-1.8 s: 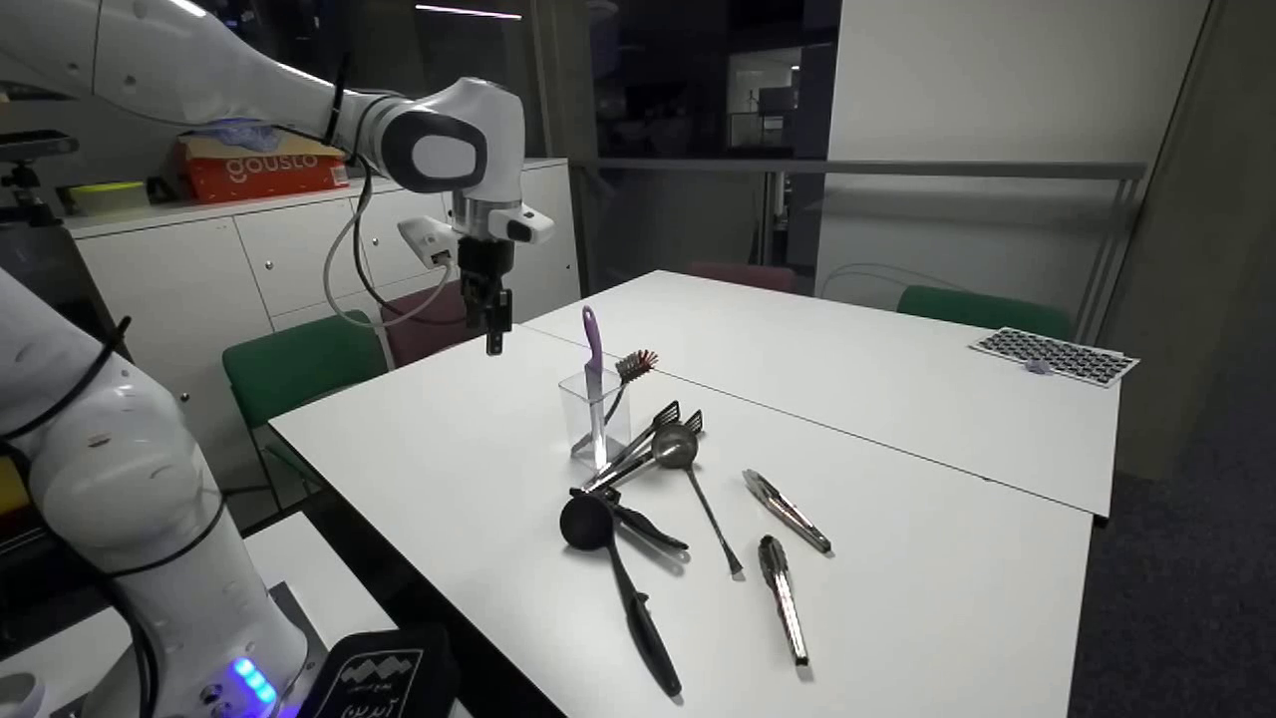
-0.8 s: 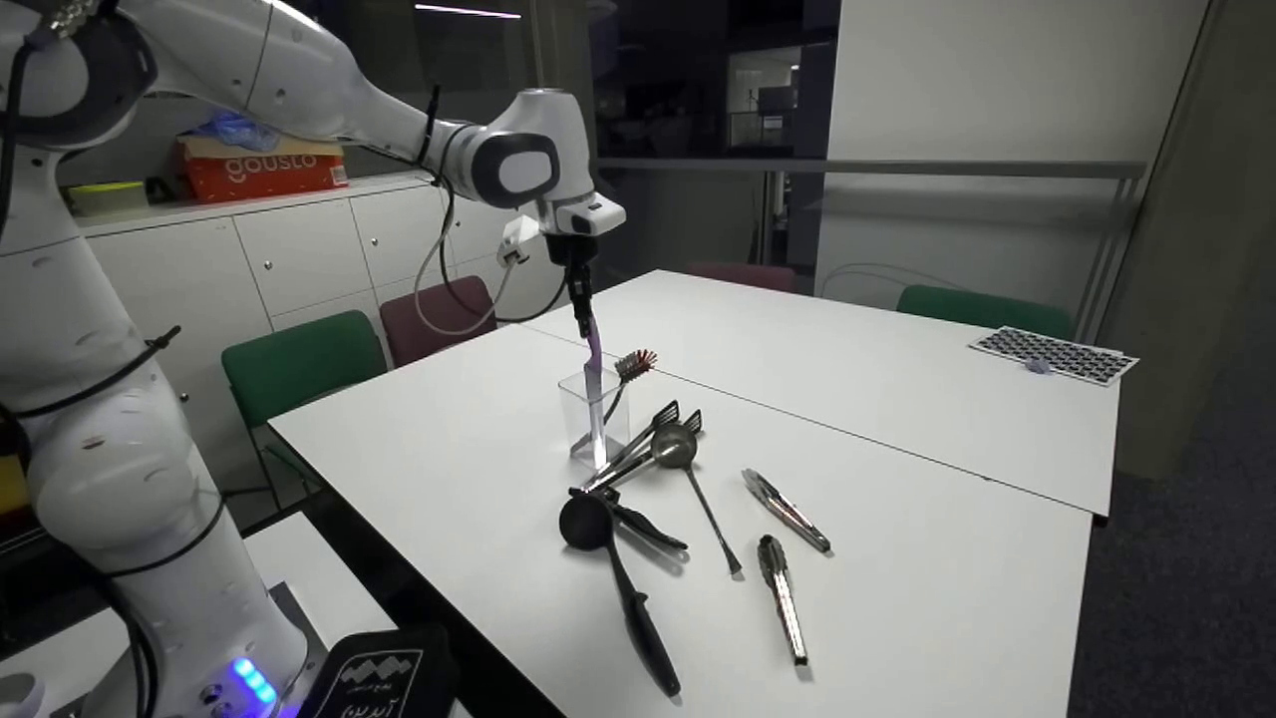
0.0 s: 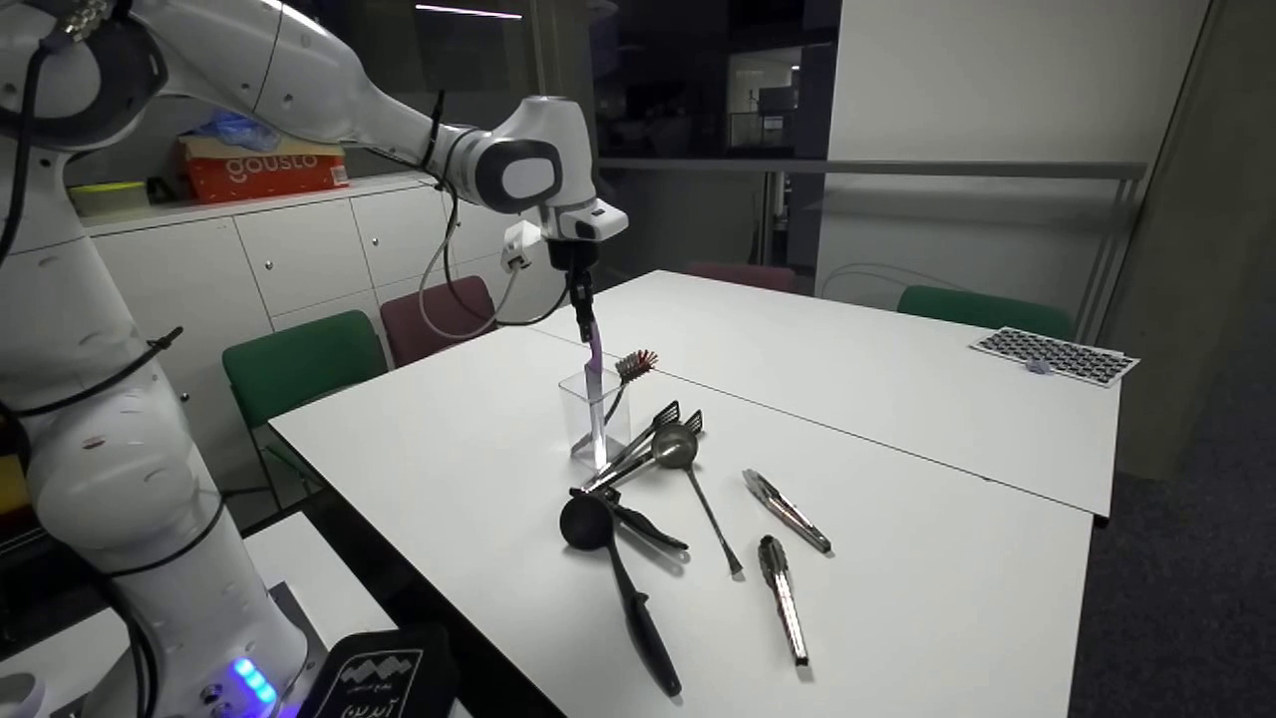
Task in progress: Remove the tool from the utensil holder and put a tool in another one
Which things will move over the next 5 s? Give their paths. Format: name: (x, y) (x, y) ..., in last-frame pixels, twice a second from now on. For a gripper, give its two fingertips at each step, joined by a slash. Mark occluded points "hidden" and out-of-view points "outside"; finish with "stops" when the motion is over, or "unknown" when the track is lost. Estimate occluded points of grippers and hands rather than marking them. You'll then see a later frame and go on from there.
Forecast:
red-bristled dish brush: (616, 397) (616, 397) (616, 397) (616, 397) (616, 397) (616, 397) (618, 395) (618, 391) (618, 382) (614, 358) (609, 333)
gripper: (591, 342)/(586, 318) (608, 353)/(597, 330) (632, 343)/(619, 321) (647, 354)/(634, 332) (649, 378)/(637, 356) (648, 371)/(640, 357) (644, 361)/(643, 358) (646, 361)/(645, 360) (641, 341)/(640, 340) (622, 315)/(621, 315) (613, 282)/(612, 281)

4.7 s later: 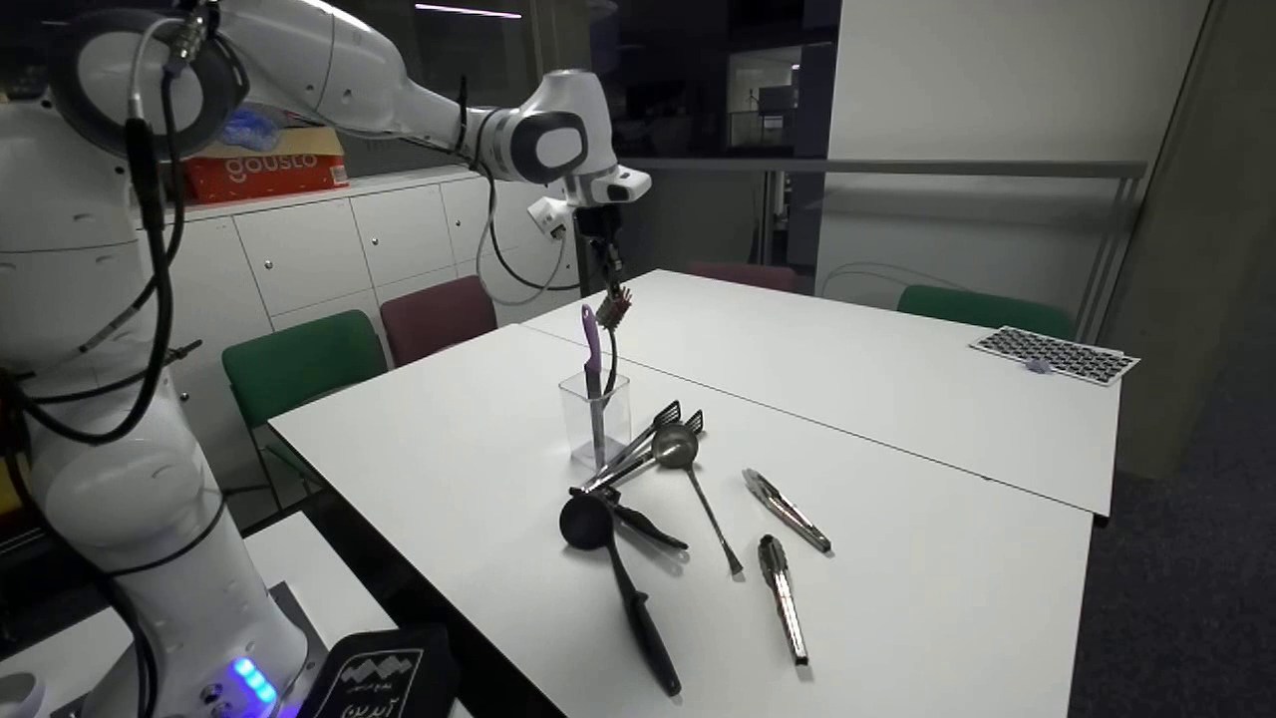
red-bristled dish brush: (612, 347) (608, 322) (634, 309) (601, 344) (575, 370) (574, 406) (592, 405) (624, 422) (646, 435) (662, 443) (663, 444)
gripper: (618, 301)/(617, 300) (610, 266)/(609, 265) (632, 248)/(631, 247) (618, 294)/(618, 292) (603, 333)/(602, 331) (617, 379)/(617, 378) (640, 386)/(641, 384) (667, 408)/(667, 407) (682, 414)/(682, 412) stops

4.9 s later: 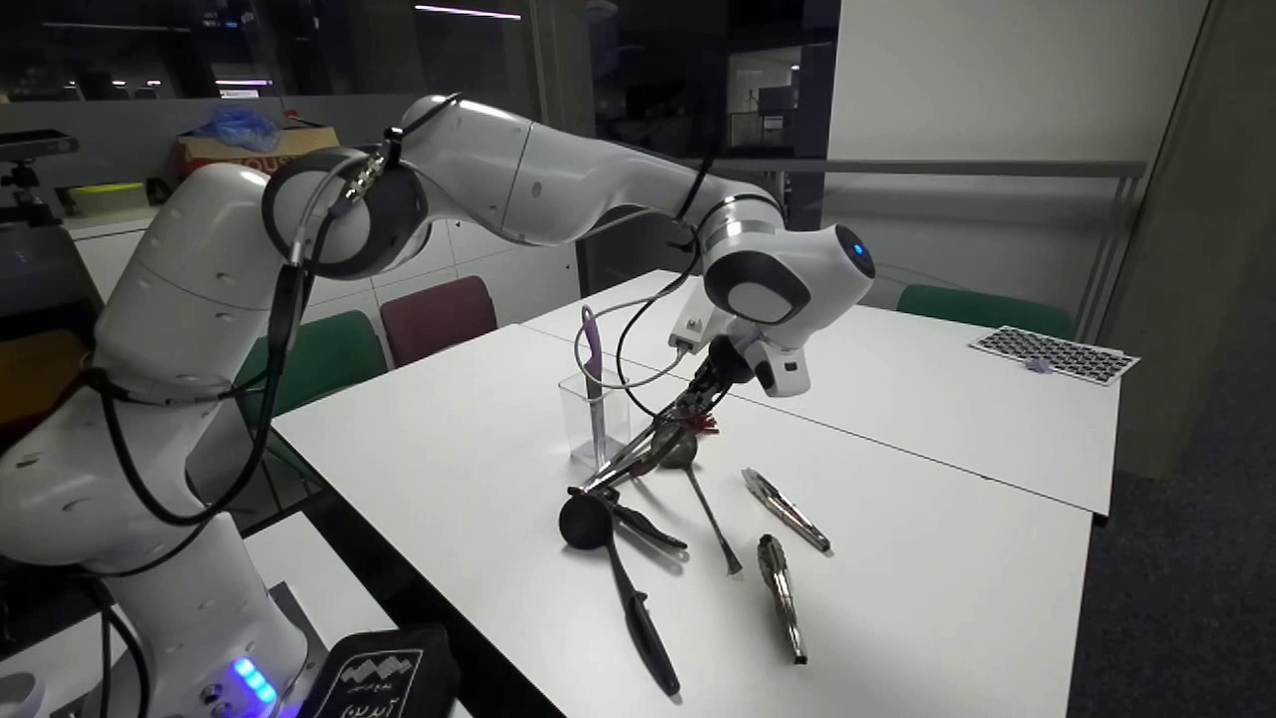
red-bristled dish brush: (662, 443) (666, 448) (665, 456) (666, 501) (669, 526) stops
gripper: (680, 410)/(680, 408) (671, 434)/(672, 433) (667, 449)/(668, 448) (677, 467)/(677, 466) (686, 462)/(687, 461) (664, 393)/(664, 379) (601, 346)/(599, 333) (582, 338)/(564, 333) (579, 340)/(549, 335) (579, 340)/(549, 335) (593, 331)/(578, 317)

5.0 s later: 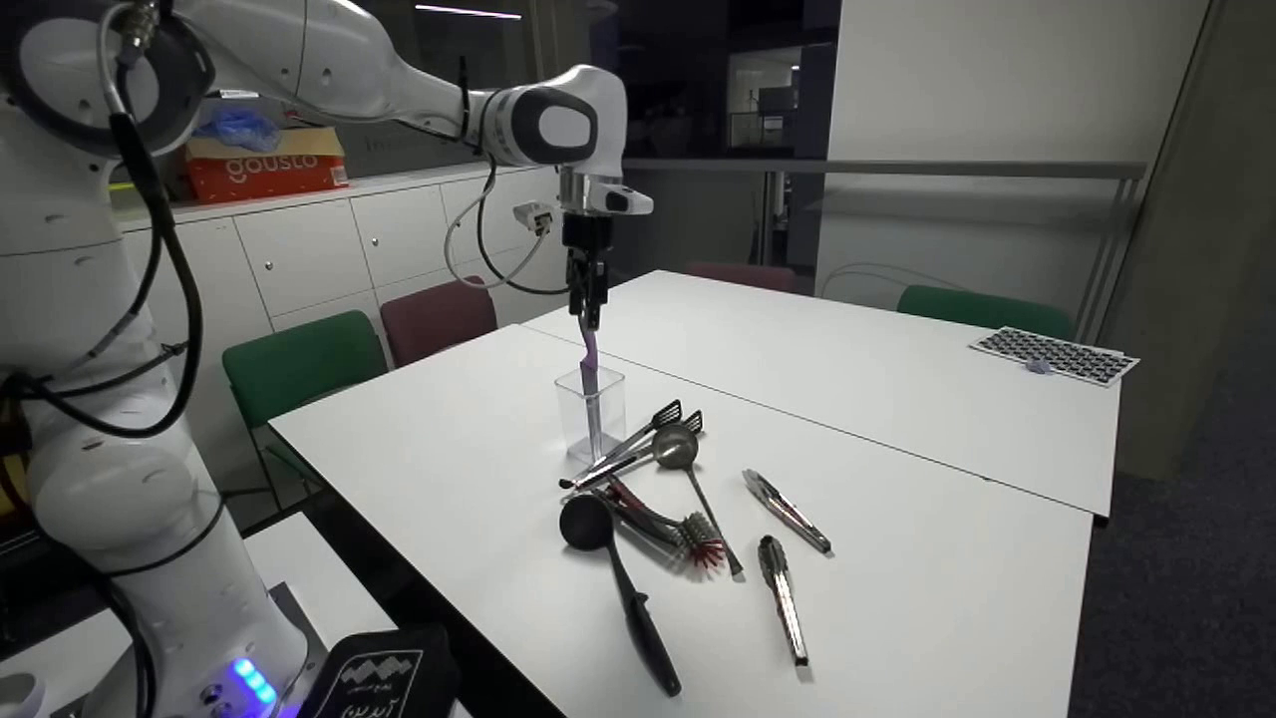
gripper: (593, 331)/(578, 317) (604, 326)/(608, 307) (592, 350)/(607, 330) (592, 349)/(607, 329) (624, 392)/(640, 368) (626, 442)/(647, 413) (602, 448)/(635, 425) (603, 450)/(635, 428) (605, 495)/(642, 474) (609, 519)/(649, 499) (621, 547)/(665, 526)

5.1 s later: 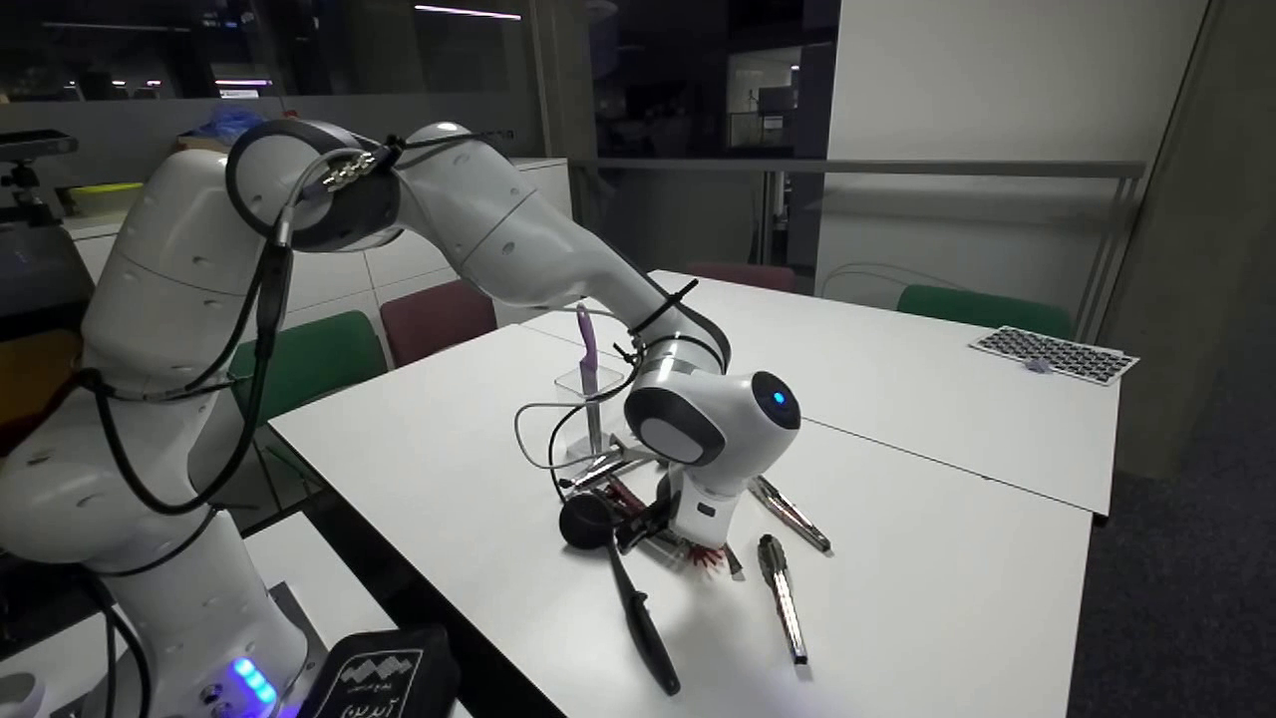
black plastic ladle: (622, 586) (622, 586) (622, 586) (622, 586) (622, 586) (622, 586) (633, 580) (636, 558) (618, 523) (600, 487) (572, 425)
gripper: (623, 552)/(667, 532) (614, 569)/(660, 550) (606, 572)/(654, 554) (600, 564)/(646, 549) (593, 574)/(640, 559) (600, 576)/(626, 568) (617, 569)/(621, 568) (627, 564)/(630, 562) (602, 539)/(605, 536) (586, 502)/(589, 499) (542, 419)/(544, 416)

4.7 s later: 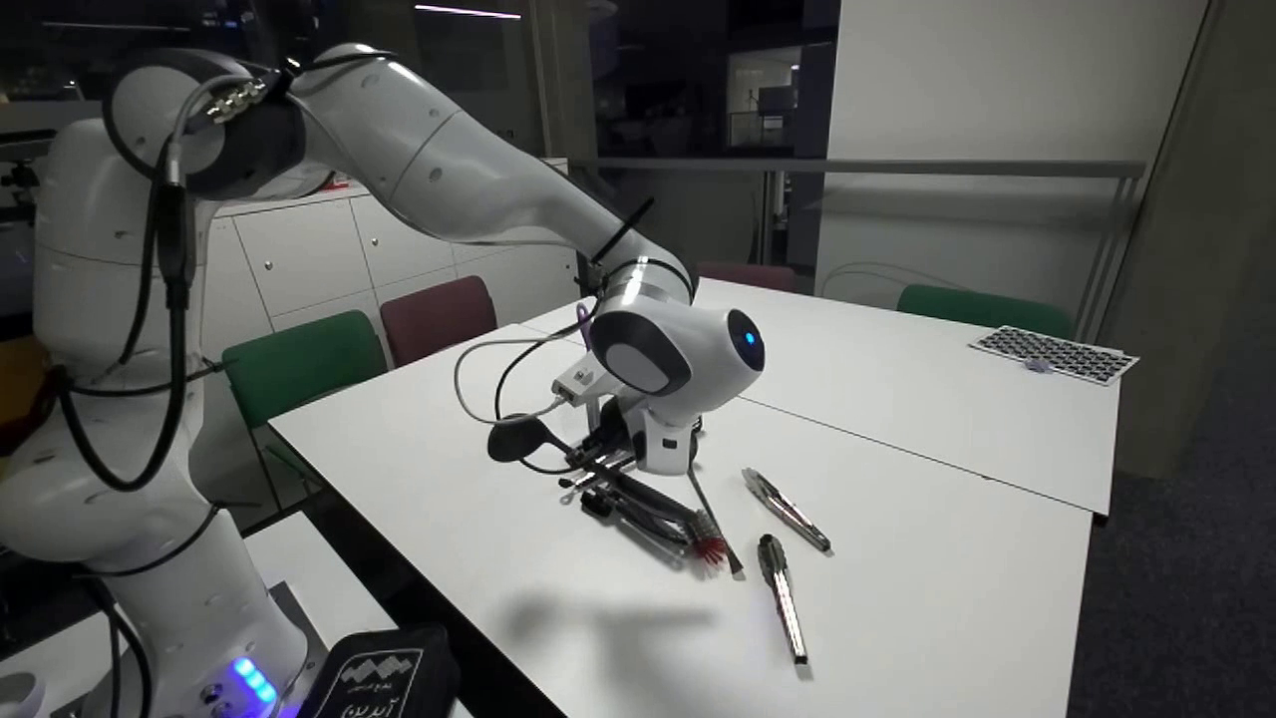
black plastic ladle: (592, 471) (554, 386) (536, 330) (549, 317) (563, 304) (568, 300) (565, 304) (563, 305) (564, 307) (574, 315) (582, 327)
gripper: (571, 467)/(573, 464) (522, 378)/(525, 376) (522, 318)/(524, 316) (546, 292)/(548, 290) (553, 277)/(555, 276) (551, 287)/(554, 287) (547, 288)/(549, 287) (544, 285)/(545, 284) (546, 290)/(547, 290) (556, 302)/(558, 302) (567, 313)/(568, 312)

